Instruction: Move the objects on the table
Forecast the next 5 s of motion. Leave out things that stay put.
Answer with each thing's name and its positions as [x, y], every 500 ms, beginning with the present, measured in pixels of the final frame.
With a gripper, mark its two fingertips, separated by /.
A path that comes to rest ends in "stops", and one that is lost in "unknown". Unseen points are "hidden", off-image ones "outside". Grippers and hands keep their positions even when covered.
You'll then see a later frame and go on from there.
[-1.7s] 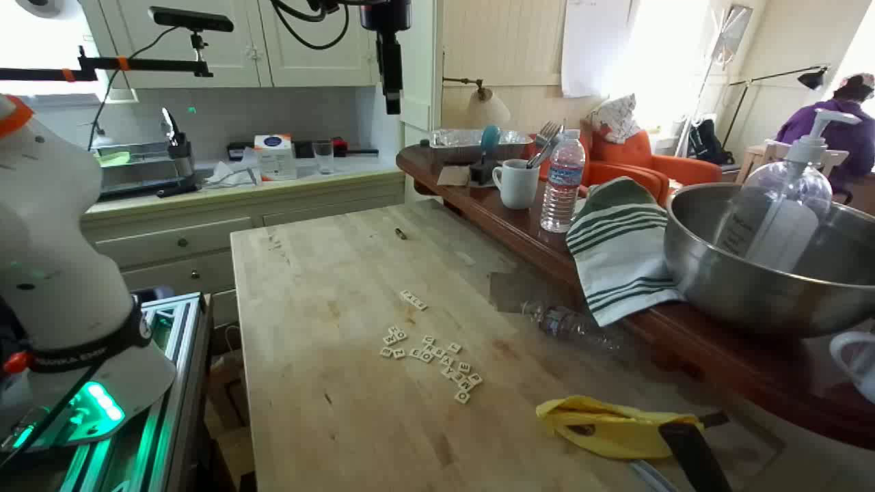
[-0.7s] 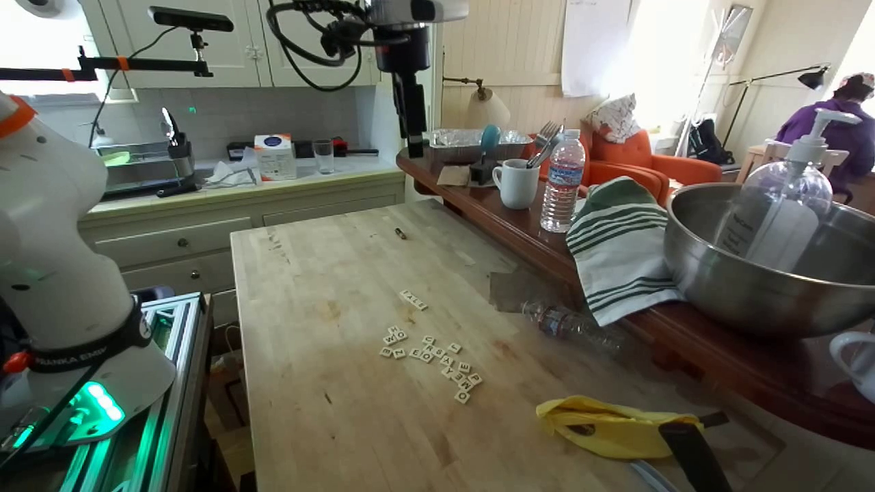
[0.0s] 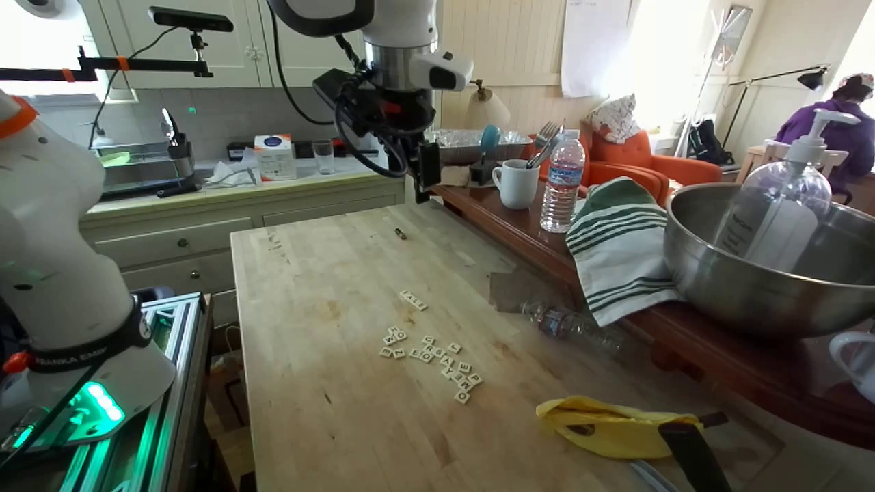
gripper: [422, 202]/[396, 176] [426, 202]/[398, 178] [445, 262]/[424, 247] [437, 309]/[433, 306] [439, 339]/[439, 339] [443, 349]/[442, 349] [447, 349]/[447, 348] [446, 351]/[445, 351] [450, 348]/[450, 348] [452, 342]/[452, 342] [455, 336]/[455, 336]

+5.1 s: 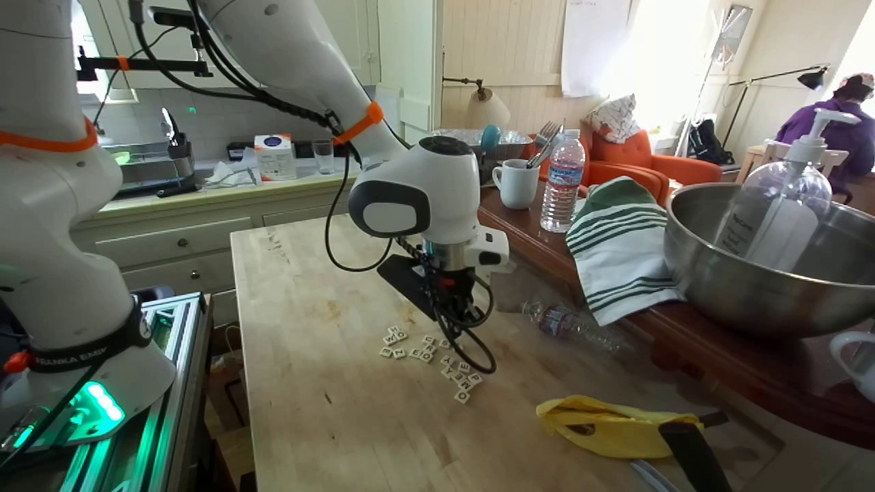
small cream letter tile: [444, 344] [444, 344] [444, 343] [443, 338] [441, 329] [435, 324] [430, 318] [428, 314] stops
gripper: [455, 336]/[454, 336] [450, 340]/[449, 340] [446, 344]/[446, 344] [445, 339]/[445, 338] [442, 330]/[442, 330] [432, 324]/[432, 323] [429, 318]/[429, 317] [428, 314]/[427, 314] stops

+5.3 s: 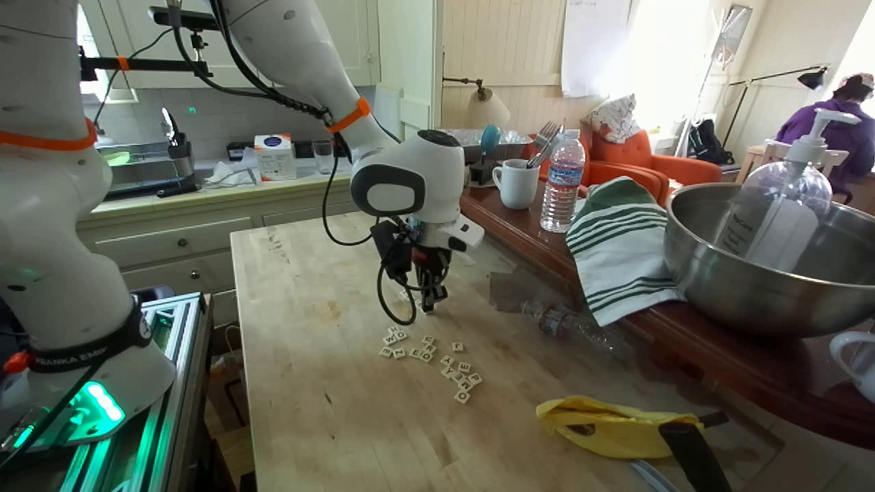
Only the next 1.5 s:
gripper: [428, 310]/[428, 309] [431, 304]/[431, 304] [433, 297]/[426, 287] [429, 291]/[407, 269]

